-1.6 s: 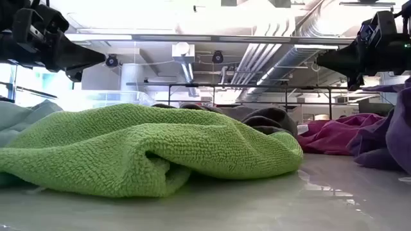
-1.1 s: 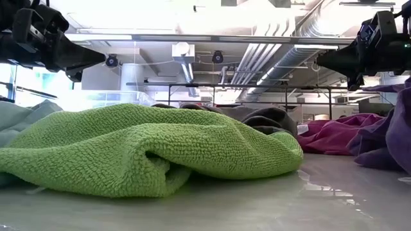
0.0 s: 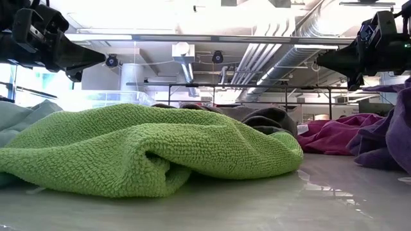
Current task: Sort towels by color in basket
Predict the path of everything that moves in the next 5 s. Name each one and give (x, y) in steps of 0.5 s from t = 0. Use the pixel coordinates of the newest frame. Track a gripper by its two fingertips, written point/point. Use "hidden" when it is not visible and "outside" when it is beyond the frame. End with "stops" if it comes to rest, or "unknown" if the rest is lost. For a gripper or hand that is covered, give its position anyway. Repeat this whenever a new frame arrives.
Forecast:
magenta towel: (339, 134) (339, 134) (339, 134) (339, 134) (339, 134) (336, 136) (333, 138) (330, 141) hidden hidden hidden
robot's left gripper: (105, 59)/(105, 59) (105, 58)/(105, 58) (106, 59)/(106, 59) (104, 52)/(104, 52) (104, 43)/(104, 43) (104, 32)/(104, 32) (105, 32)/(105, 32) (104, 31)/(104, 31) (103, 23)/(103, 23) (101, 17)/(101, 17) (101, 15)/(101, 15)
robot's right gripper: (315, 62)/(315, 62) (315, 62)/(315, 62) (315, 62)/(315, 62) (315, 62)/(315, 62) (316, 49)/(316, 50) (320, 75)/(320, 81) (341, 132)/(353, 129) (349, 158)/(353, 155) (368, 94)/(369, 93) outside outside

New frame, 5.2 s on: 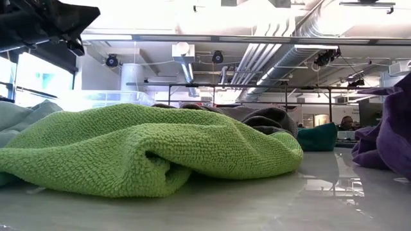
purple towel: (389, 133) (389, 133) (389, 133) (389, 133) (389, 133) (389, 133) (389, 133) (386, 135) (379, 153) (378, 156) (378, 156)
robot's left gripper: (100, 11)/(100, 11) (99, 10)/(99, 10) (99, 10)/(99, 10) (99, 9)/(99, 9) (98, 5)/(98, 5) (101, 10)/(101, 10) (104, 16)/(104, 16) (106, 18)/(106, 18) (106, 18)/(106, 18) (105, 12)/(105, 12) (105, 12)/(104, 12)
robot's right gripper: outside outside outside outside outside (350, 52)/(343, 66) (409, 84)/(396, 92) outside outside/(407, 141) outside outside

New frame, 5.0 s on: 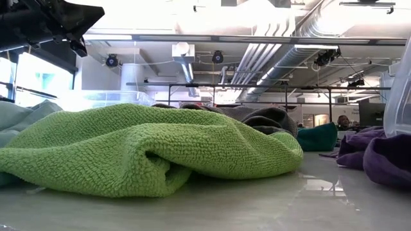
purple towel: (378, 156) (378, 154) (378, 152) (353, 147) (354, 143) (356, 142) (356, 142) (356, 142) (356, 142) (354, 145) (353, 146)
clear plastic bin: (401, 98) (391, 79) (381, 61) (375, 86) (398, 40) (404, 27) (404, 27) hidden hidden hidden hidden
robot's right gripper: outside outside outside outside outside outside (339, 43)/(334, 49) outside/(410, 52) (344, 55)/(336, 62) (365, 114)/(366, 114) (383, 164)/(384, 162)

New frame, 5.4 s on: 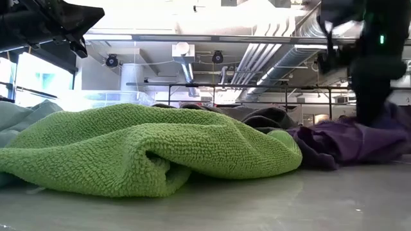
purple towel: (353, 140) (333, 61) hidden hidden hidden hidden hidden hidden hidden hidden hidden
robot's right gripper: (357, 124)/(358, 124) outside outside outside outside outside outside outside outside outside outside

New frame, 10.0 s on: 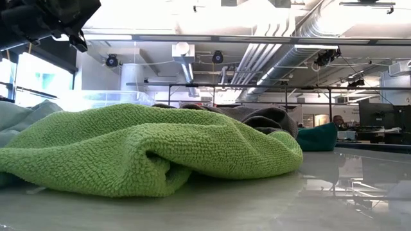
robot's left gripper: (101, 3)/(101, 3) (101, 3)/(101, 3) (101, 3)/(101, 3) (101, 3)/(101, 3) (101, 3)/(101, 3) (102, 6)/(102, 6) (103, 8)/(103, 8) stops
robot's right gripper: outside outside outside outside outside outside/(349, 13) outside outside/(403, 10) outside/(380, 2) outside outside

